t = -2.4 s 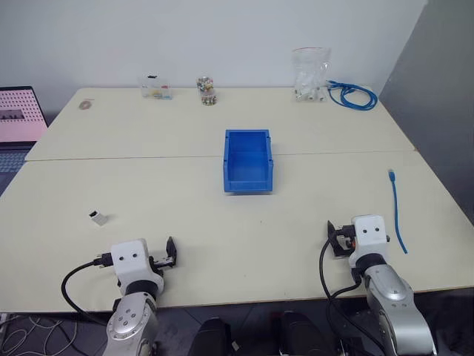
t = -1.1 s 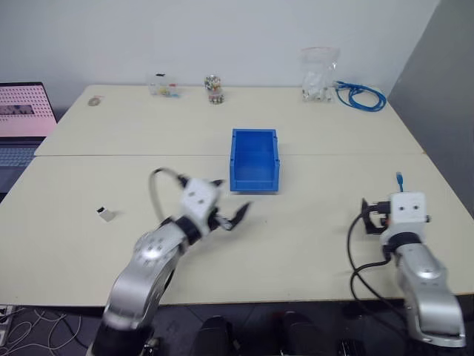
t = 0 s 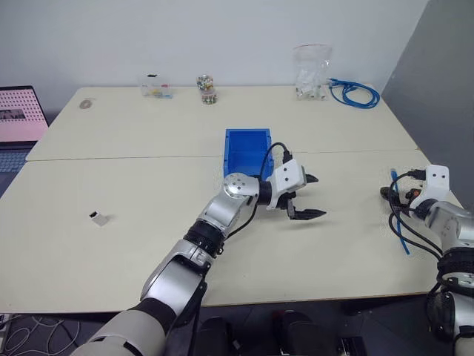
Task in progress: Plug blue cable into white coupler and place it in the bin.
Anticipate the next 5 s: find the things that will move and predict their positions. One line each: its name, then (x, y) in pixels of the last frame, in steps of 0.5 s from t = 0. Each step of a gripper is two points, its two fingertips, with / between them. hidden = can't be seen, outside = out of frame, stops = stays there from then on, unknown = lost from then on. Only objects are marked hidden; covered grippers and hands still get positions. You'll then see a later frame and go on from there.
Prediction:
short blue ethernet cable: (398, 211) (396, 209) (390, 212) (317, 231) (267, 235) (271, 235) (266, 235) (265, 235) (269, 233) (284, 224) (302, 213)
left gripper: (319, 180)/(327, 213) (313, 175)/(324, 206) (302, 174)/(313, 205) (218, 242)/(238, 271) (161, 281)/(197, 292) (174, 254)/(202, 275) (212, 225)/(215, 255) (219, 225)/(216, 247) (220, 228)/(218, 237) (234, 231)/(233, 237) (251, 235)/(251, 239)
right gripper: (381, 194)/(383, 188) (388, 191)/(390, 187) (378, 191)/(380, 188) (293, 223)/(293, 220) (243, 235)/(244, 231) (259, 247)/(261, 224) (284, 249)/(296, 225) (293, 249)/(309, 225) (293, 240)/(310, 216) (283, 234)/(295, 217) (270, 230)/(276, 221)

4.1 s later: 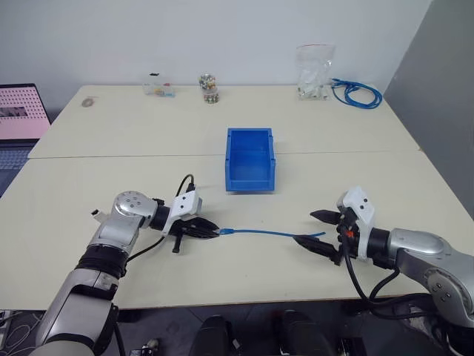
short blue ethernet cable: (270, 233) (288, 222) (306, 211) (318, 207) (313, 205) (319, 191) (304, 185) (308, 187) (311, 188) (314, 186) (315, 183)
white coupler: (100, 216) (98, 217) (95, 218) (94, 218) (93, 219) (95, 218) (101, 214) (101, 214) hidden hidden (218, 211)
left gripper: (220, 228)/(219, 235) (237, 232)/(237, 237) (254, 236)/(255, 239) (265, 236)/(266, 238) (258, 239)/(258, 243) (201, 224)/(227, 239) (94, 230)/(126, 224) (92, 219)/(119, 213) (90, 208)/(116, 201) (116, 212)/(124, 211) (206, 210)/(213, 215)
right gripper: (293, 237)/(310, 214) (280, 233)/(291, 218) (267, 229)/(272, 222) (264, 225)/(264, 223) (261, 224)/(262, 222) (270, 213)/(271, 211) (260, 211)/(261, 208) (265, 213)/(266, 211) (267, 212)/(268, 210) (268, 210)/(270, 208) (269, 209)/(270, 206)

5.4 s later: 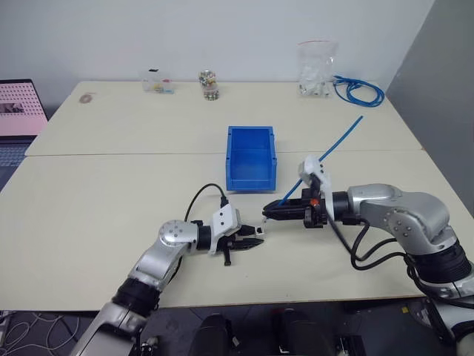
short blue ethernet cable: (313, 166) (303, 177) (302, 178) (299, 179) (295, 180) (294, 179) (292, 177) (290, 176) (288, 176) (284, 178) (290, 177)
right gripper: (262, 214)/(264, 208) (259, 227)/(260, 220) (260, 229)/(261, 222) (259, 232)/(259, 225) (257, 235)/(257, 228) (258, 234)/(257, 227) (257, 233)/(255, 226) (257, 232)/(256, 225) (256, 233)/(255, 227) (255, 235)/(253, 229) (254, 226)/(254, 220)

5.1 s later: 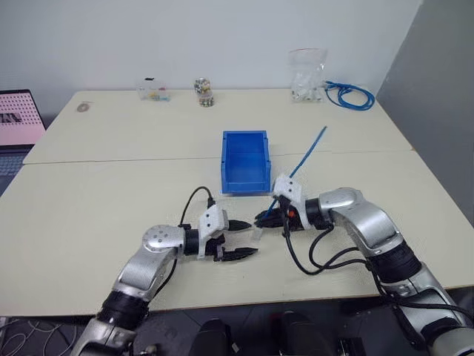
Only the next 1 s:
short blue ethernet cable: (292, 177) (299, 113) (292, 131)
white coupler: (257, 233) (250, 154) (248, 165)
left gripper: (252, 225)/(258, 249) (197, 182)/(228, 196) (195, 190)/(227, 198)
right gripper: (254, 224)/(255, 218) (253, 142)/(253, 138) (258, 145)/(258, 140)

